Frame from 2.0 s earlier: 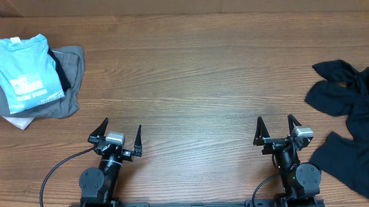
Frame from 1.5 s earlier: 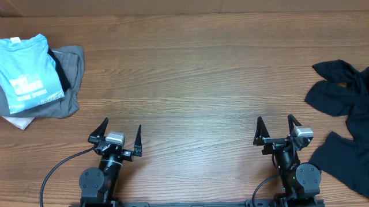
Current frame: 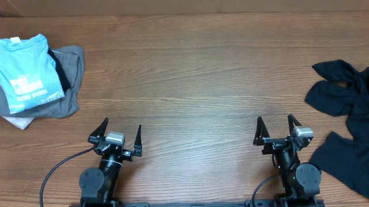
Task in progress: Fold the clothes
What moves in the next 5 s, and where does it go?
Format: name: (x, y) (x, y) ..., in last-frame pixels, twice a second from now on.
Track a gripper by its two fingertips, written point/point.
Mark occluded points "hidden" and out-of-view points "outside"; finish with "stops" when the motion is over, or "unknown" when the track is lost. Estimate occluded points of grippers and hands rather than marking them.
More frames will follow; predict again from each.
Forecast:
black t-shirt: (354, 122) (354, 122) (354, 122) (354, 122) (354, 122) (354, 122) (354, 122) (332, 118) (298, 116) (266, 115) (266, 115)
robot's left gripper: (108, 119)/(139, 125) (108, 119)/(139, 125) (106, 120)/(137, 124) (98, 117)/(131, 120) (97, 106)/(130, 107) (100, 106)/(132, 106) (100, 106)/(132, 106) (100, 106)/(132, 106) (99, 106)/(132, 106) (100, 106)/(132, 106) (121, 110)/(148, 107)
robot's right gripper: (260, 118)/(289, 116) (260, 118)/(289, 116) (260, 117)/(288, 116) (275, 104)/(305, 108) (266, 84)/(297, 89) (323, 119)/(343, 141) (328, 145)/(337, 158) (304, 137)/(304, 137) (206, 109)/(206, 109) (181, 81)/(205, 81) (264, 69)/(291, 82)

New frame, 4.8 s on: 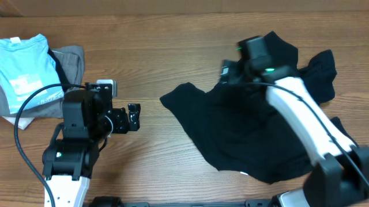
black t-shirt: (266, 115) (266, 115) (266, 115) (236, 109) (200, 102) (179, 98) (179, 98) (179, 98) (175, 101) (172, 101) (179, 101)
robot's left gripper: (109, 106)/(139, 106) (141, 123)/(164, 115) (177, 134)/(197, 122) (190, 128)/(190, 127) (115, 70)/(122, 61) (134, 123)/(156, 107) (169, 170)/(194, 161) (187, 157)/(188, 157) (161, 161)/(161, 161) (154, 163)/(154, 163) (152, 161)/(152, 161)
robot's right gripper: (227, 72)/(254, 78) (292, 81)/(318, 100) (297, 84)/(323, 103) (296, 86)/(322, 105) (296, 89)/(322, 108) (296, 89)/(322, 108) (296, 90)/(322, 109) (289, 92)/(315, 111) (266, 93)/(285, 110) (263, 97)/(271, 104) (290, 126)/(290, 126)

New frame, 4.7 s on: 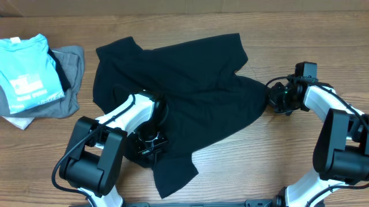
black t-shirt: (172, 101) (183, 101) (195, 101) (199, 98) (200, 93) (198, 90) stops
robot's left gripper: (154, 161)/(154, 160) (151, 163)/(151, 163) (145, 158)/(145, 158) (149, 151)/(149, 150) (152, 138)/(152, 138) (146, 126)/(146, 126) (143, 118)/(143, 118) (143, 111)/(143, 111) (139, 104)/(140, 104) (137, 102)/(138, 101) (141, 112)/(147, 109)
robot's right gripper: (268, 102)/(268, 102) (296, 139)/(296, 139) (294, 140)/(294, 140) (297, 139)/(297, 139) (300, 123)/(300, 123) (293, 104)/(293, 104) (284, 95)/(284, 95) (286, 95)/(287, 96) (287, 91)/(288, 92) (281, 88)/(286, 90) (278, 93)/(289, 100)

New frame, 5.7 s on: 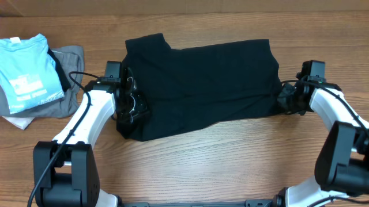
robot's left gripper: (141, 115)/(151, 109) (145, 114)/(152, 110) (128, 129)/(131, 128) (124, 134)/(134, 130) (129, 132)/(131, 131) (117, 136)/(122, 133) (106, 130)/(116, 125) (122, 133)/(134, 131) (131, 139)/(131, 139) (118, 132)/(123, 130) (111, 141)/(123, 137)
robot's right gripper: (279, 102)/(283, 104) (278, 105)/(282, 108) (278, 106)/(282, 108) (277, 108)/(282, 111) stops

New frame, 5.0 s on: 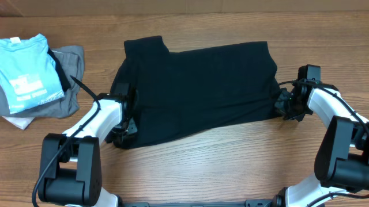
robot's left gripper: (111, 141)/(123, 137) (114, 117)/(129, 112) (133, 127)/(146, 123) (142, 119)/(142, 119) (135, 114)/(136, 113) stops
robot's right gripper: (277, 110)/(281, 113) (276, 109)/(282, 113) (276, 109)/(282, 113) (276, 110)/(282, 113) (276, 109)/(282, 113) (279, 89)/(292, 97) (279, 90)/(289, 97) (278, 91)/(287, 98) (278, 95)/(280, 96) (278, 95)/(279, 96) (272, 80)/(277, 84)

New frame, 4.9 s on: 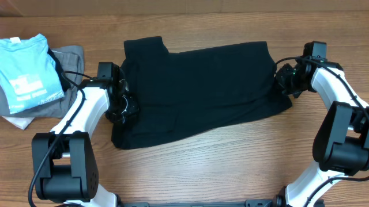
black t-shirt: (193, 93) (193, 93) (193, 93) (193, 93) (195, 93) (208, 99) stops
robot's left gripper: (135, 115)/(137, 114) (135, 115)/(137, 114) (135, 115)/(137, 114) (135, 114)/(138, 113) (134, 115)/(138, 114) (133, 117)/(137, 115) (121, 92)/(138, 85) (128, 55)/(145, 48) (142, 50)/(155, 42) (153, 48)/(163, 42) (158, 36)/(159, 35)
robot's right gripper: (273, 83)/(276, 85) (275, 81)/(281, 86) (288, 93)/(294, 99) (283, 107)/(290, 113) (290, 120)/(290, 120) (302, 139)/(302, 139) (302, 123)/(317, 137) (299, 100)/(317, 114) (297, 99)/(315, 113) (297, 99)/(315, 112) (300, 92)/(314, 102)

